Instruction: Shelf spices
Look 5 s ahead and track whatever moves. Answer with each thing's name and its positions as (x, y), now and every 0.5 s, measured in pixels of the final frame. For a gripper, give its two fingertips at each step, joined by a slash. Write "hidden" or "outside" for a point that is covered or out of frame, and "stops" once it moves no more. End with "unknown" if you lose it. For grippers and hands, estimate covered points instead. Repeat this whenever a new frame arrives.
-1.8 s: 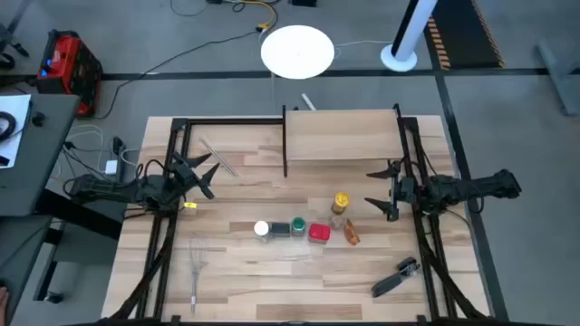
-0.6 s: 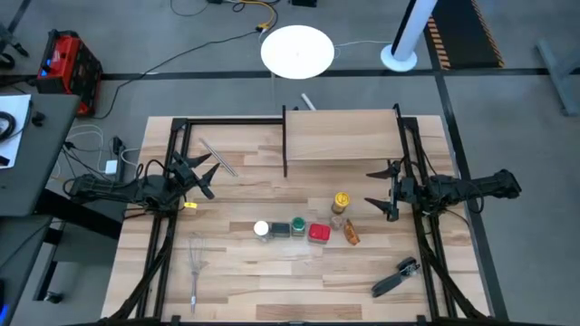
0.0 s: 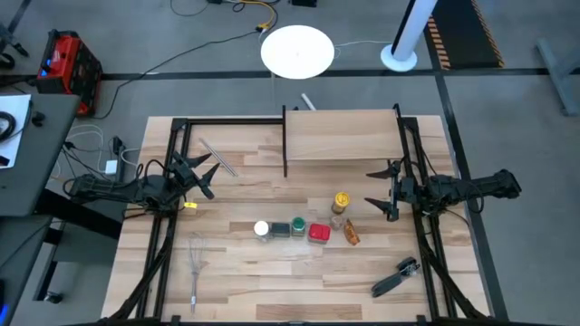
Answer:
robot's left gripper: (213, 155)/(220, 164) (213, 155)/(220, 164) (213, 155)/(220, 164) (212, 155)/(220, 163) (210, 148)/(217, 158) (230, 150)/(236, 162) (252, 191)/(252, 204) (251, 205)/(251, 215) (250, 208)/(249, 219) (250, 193)/(252, 203) (250, 191)/(252, 202)
robot's right gripper: (364, 198)/(366, 175) (364, 198)/(366, 175) (364, 198)/(366, 175) (365, 196)/(367, 174) (372, 190)/(373, 166) (351, 188)/(354, 164) (341, 197)/(343, 172) (339, 203)/(341, 178) stops

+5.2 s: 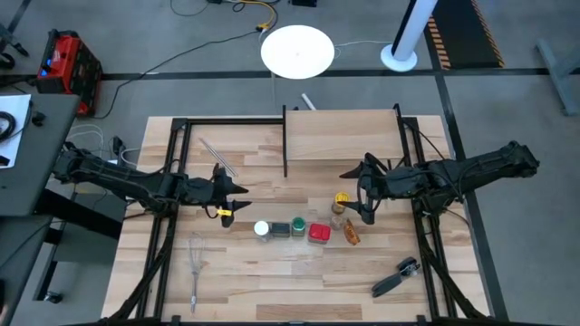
clear spice jar with white lid: (263, 232) (263, 232) (263, 232) (263, 232) (263, 232) (263, 235) (261, 236) (261, 234) (270, 192) (289, 155) (299, 142)
robot's left gripper: (249, 191)/(251, 202) (250, 208)/(248, 219) (259, 216)/(255, 232) (265, 221)/(262, 237) (265, 224)/(261, 239) (268, 228)/(263, 242) (268, 230)/(264, 241) (264, 229)/(258, 240) (267, 195)/(259, 204) (298, 136)/(291, 147) (304, 136)/(298, 146)
robot's right gripper: (337, 202)/(340, 177) (338, 202)/(340, 177) (339, 202)/(341, 178) (343, 210)/(344, 186) (345, 218)/(345, 193) (345, 217)/(345, 193) (345, 217)/(345, 193) (345, 217)/(345, 193) (347, 219)/(347, 195) (349, 225)/(348, 201) (349, 225)/(348, 201)

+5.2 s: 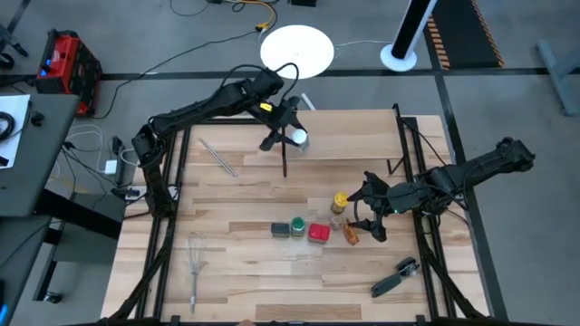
robot's left gripper: (304, 135)/(299, 145) (306, 132)/(300, 144) (306, 132)/(300, 144) (309, 130)/(305, 142) (309, 129)/(305, 144) (310, 118)/(306, 133) (294, 141)/(287, 156) (292, 159)/(286, 171) (288, 164)/(288, 164) (287, 158)/(287, 158) (271, 159)/(271, 159)
robot's right gripper: (348, 225)/(348, 201) (348, 225)/(348, 201) (348, 225)/(348, 201) (348, 225)/(348, 201) (348, 225)/(348, 201) (348, 225)/(348, 201) (342, 214)/(343, 190) (335, 202)/(336, 177) (332, 199)/(334, 175) (320, 200)/(324, 177) (324, 168)/(325, 166)

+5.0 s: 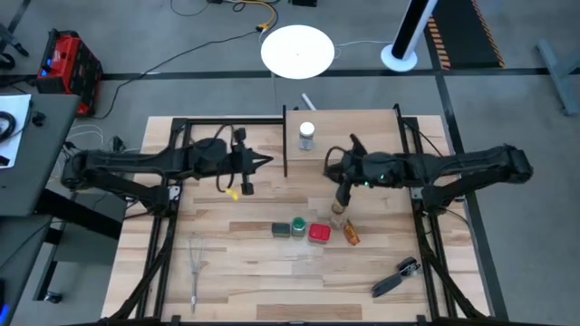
robot's left gripper: (272, 158)/(272, 158) (271, 168)/(271, 168) (295, 154)/(295, 154) (302, 150)/(302, 150) (297, 143)/(297, 143) (299, 146)/(299, 146) (296, 139)/(296, 139) (294, 137)/(294, 137) (294, 141)/(294, 141) (292, 141)/(292, 141) (284, 136)/(284, 136)
robot's right gripper: (322, 171)/(324, 168) (339, 130)/(339, 130) (348, 115)/(348, 115) (330, 116)/(331, 116) (316, 122)/(316, 122) (311, 130)/(311, 130) (309, 135)/(309, 135) (308, 139)/(308, 139) stops

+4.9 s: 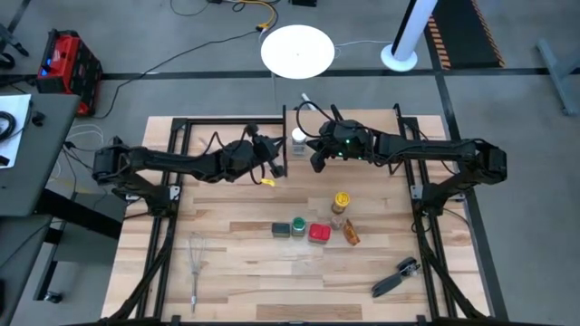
robot's left gripper: (286, 137)/(286, 137) (283, 138)/(283, 138) (284, 142)/(284, 142) (286, 145)/(286, 145) stops
robot's right gripper: (307, 143)/(307, 143) (306, 141)/(306, 141) (308, 136)/(308, 136) (307, 133)/(307, 133) (306, 133)/(306, 133) (305, 130)/(305, 130) (304, 130)/(305, 130) (304, 131)/(304, 131) (307, 139)/(307, 139) (305, 135)/(305, 135) (306, 140)/(306, 140)

